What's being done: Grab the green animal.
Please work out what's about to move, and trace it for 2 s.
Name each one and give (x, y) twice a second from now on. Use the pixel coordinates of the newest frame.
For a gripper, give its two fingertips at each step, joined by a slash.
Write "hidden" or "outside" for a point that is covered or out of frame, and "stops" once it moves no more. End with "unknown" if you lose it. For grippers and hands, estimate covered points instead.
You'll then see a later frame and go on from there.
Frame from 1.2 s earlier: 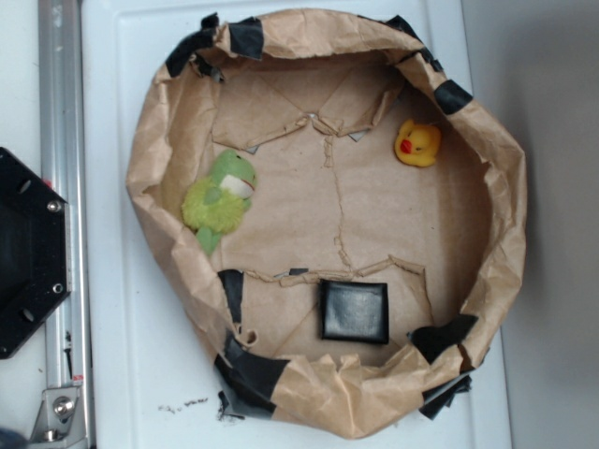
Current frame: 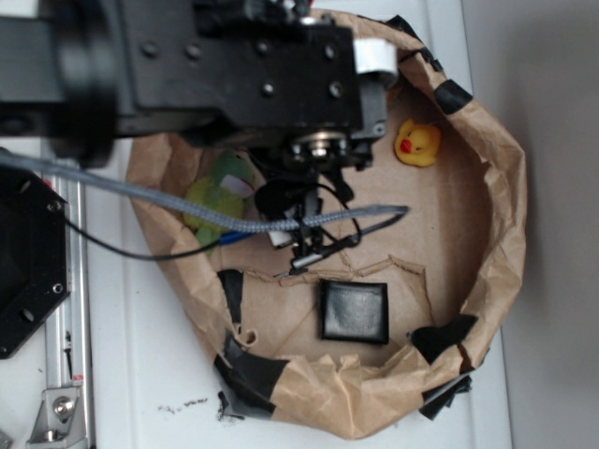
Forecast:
green plush animal: (219, 196) (219, 196) (227, 190) (248, 175) (269, 159)
robot's right gripper: (254, 119)/(289, 204) (215, 145)/(237, 219) (224, 167)/(246, 218) (229, 164)/(246, 210) (281, 95)/(291, 161)

